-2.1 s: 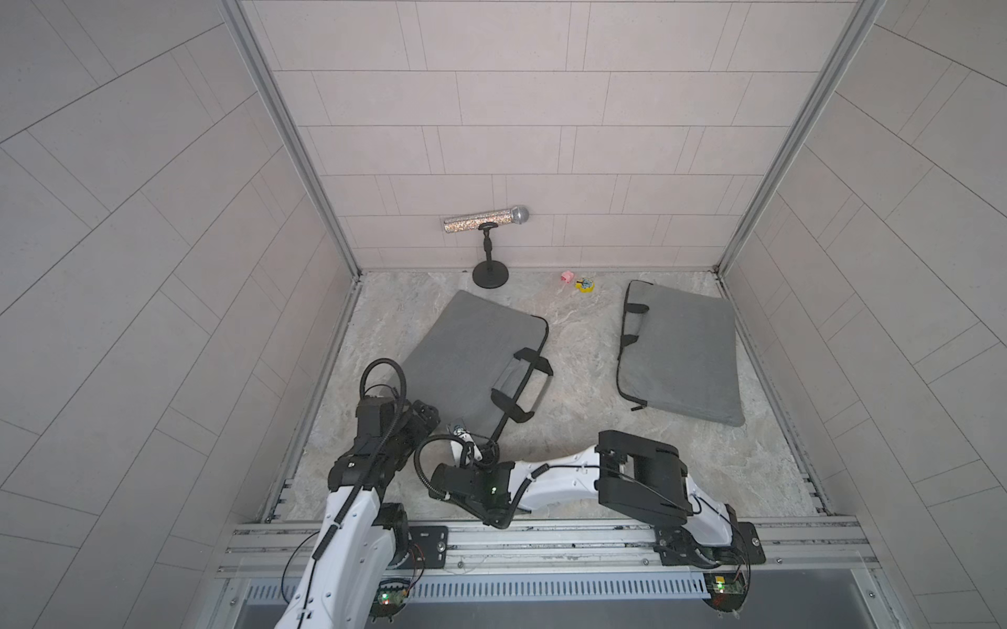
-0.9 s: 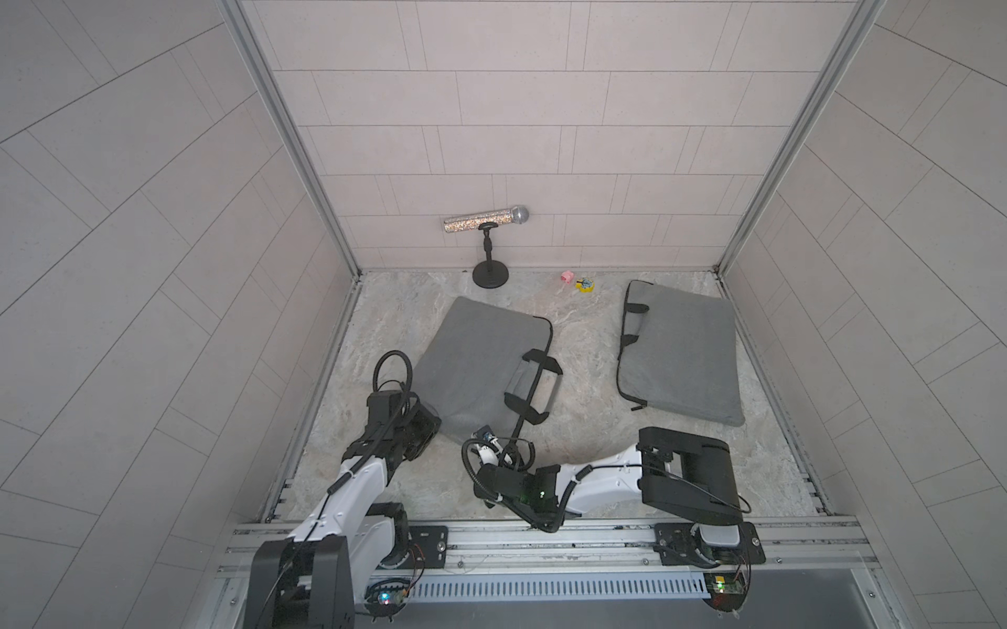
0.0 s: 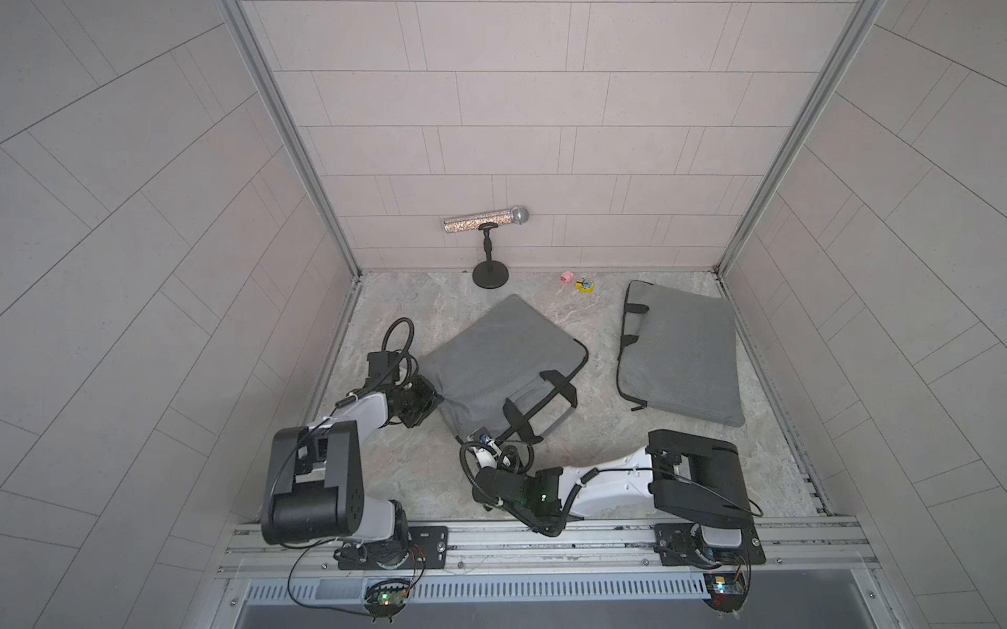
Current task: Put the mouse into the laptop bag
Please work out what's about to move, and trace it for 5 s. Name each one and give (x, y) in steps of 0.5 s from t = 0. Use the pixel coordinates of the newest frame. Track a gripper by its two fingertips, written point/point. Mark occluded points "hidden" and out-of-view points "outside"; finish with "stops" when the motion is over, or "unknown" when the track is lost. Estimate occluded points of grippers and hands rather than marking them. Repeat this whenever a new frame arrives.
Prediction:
left gripper: (436, 392)/(439, 399) (441, 395)/(445, 403) (454, 414)/(459, 421) (460, 432)/(463, 439) (459, 433)/(463, 439) (455, 421)/(458, 428) (450, 413)/(453, 421) (449, 421)/(452, 428) (447, 426)/(450, 433) (439, 419)/(442, 427) (432, 400)/(435, 409)
right gripper: (474, 495)/(480, 484) (473, 493)/(479, 483) (474, 491)/(480, 481) (477, 488)/(484, 479) (486, 456)/(492, 449) (479, 452)/(485, 445) (468, 451)/(474, 445) (462, 450)/(469, 444) (482, 449)/(488, 443) (527, 431)/(534, 425) (561, 422)/(568, 416)

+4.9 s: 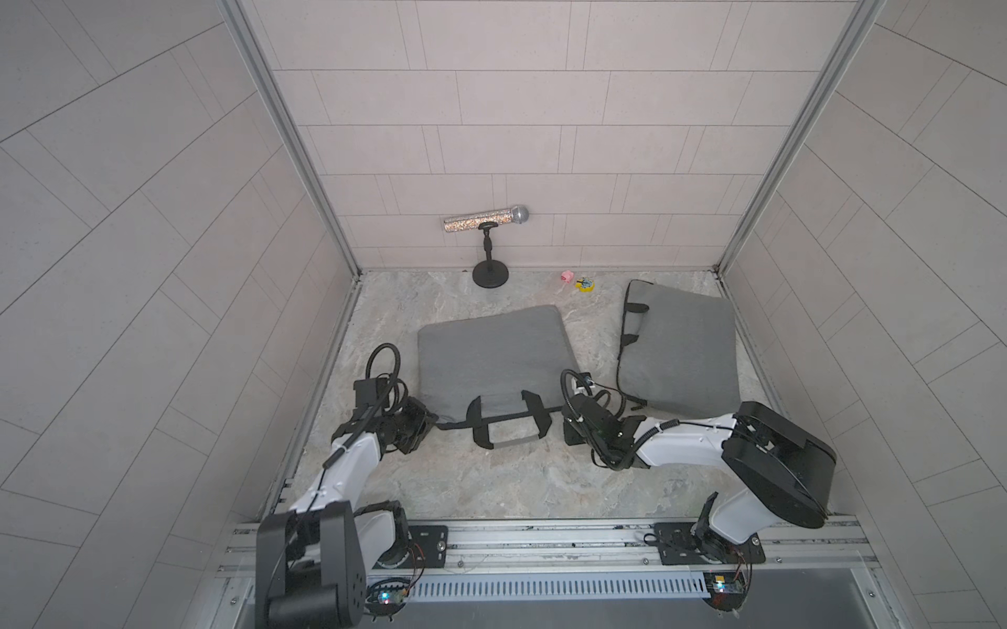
gray laptop bag with black handles: (496, 365) (518, 357) (514, 356) (514, 361) (513, 367) (512, 369) (510, 372) stops
left gripper: (433, 414)/(436, 421) (430, 346)/(431, 357) (462, 385)/(468, 396) (493, 418)/(496, 427) (493, 428)/(496, 436) (494, 428)/(498, 436) (487, 420)/(491, 431) (473, 396)/(479, 414) (418, 380)/(452, 382) (383, 388)/(442, 374) (376, 385)/(435, 369)
right gripper: (563, 417)/(570, 410) (554, 442)/(562, 437) (510, 449)/(518, 443) (510, 455)/(518, 448) (508, 462)/(516, 456) (519, 460)/(527, 454) (542, 445)/(553, 443) (573, 419)/(590, 424) (624, 384)/(667, 386) (639, 374)/(697, 370) (642, 363)/(698, 362)

